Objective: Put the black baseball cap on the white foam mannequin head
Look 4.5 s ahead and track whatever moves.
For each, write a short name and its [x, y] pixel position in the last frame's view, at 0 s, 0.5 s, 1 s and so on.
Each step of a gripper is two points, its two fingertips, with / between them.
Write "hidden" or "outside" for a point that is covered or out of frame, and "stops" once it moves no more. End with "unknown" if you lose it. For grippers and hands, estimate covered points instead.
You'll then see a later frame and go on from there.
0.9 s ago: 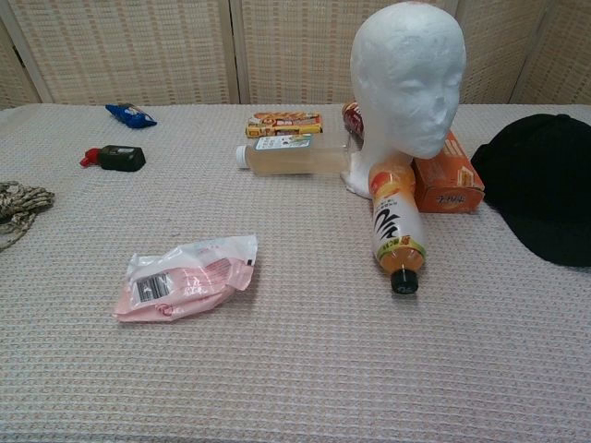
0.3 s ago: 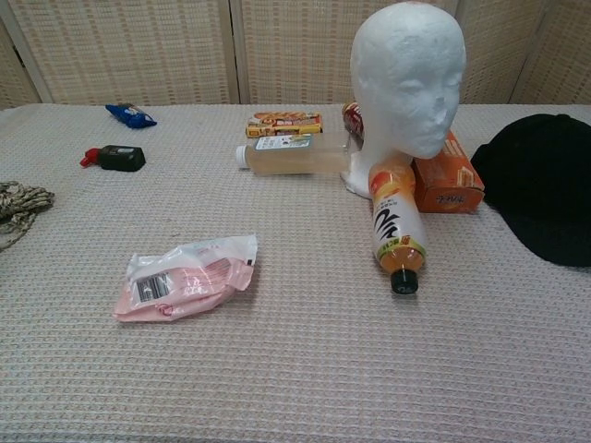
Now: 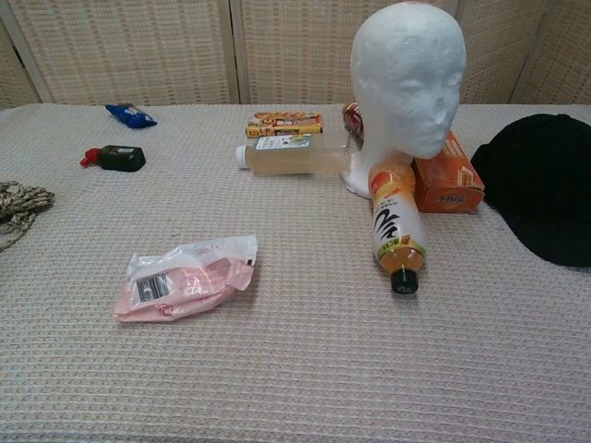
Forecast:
black baseball cap: [547, 183] [547, 183] [547, 183] [545, 178] [539, 155] [535, 134] [535, 99] [494, 37] [435, 6] [425, 22]
robot gripper: outside outside outside outside outside [584, 162]/[587, 151] [578, 88]/[581, 76] outside outside [508, 63]/[494, 13]

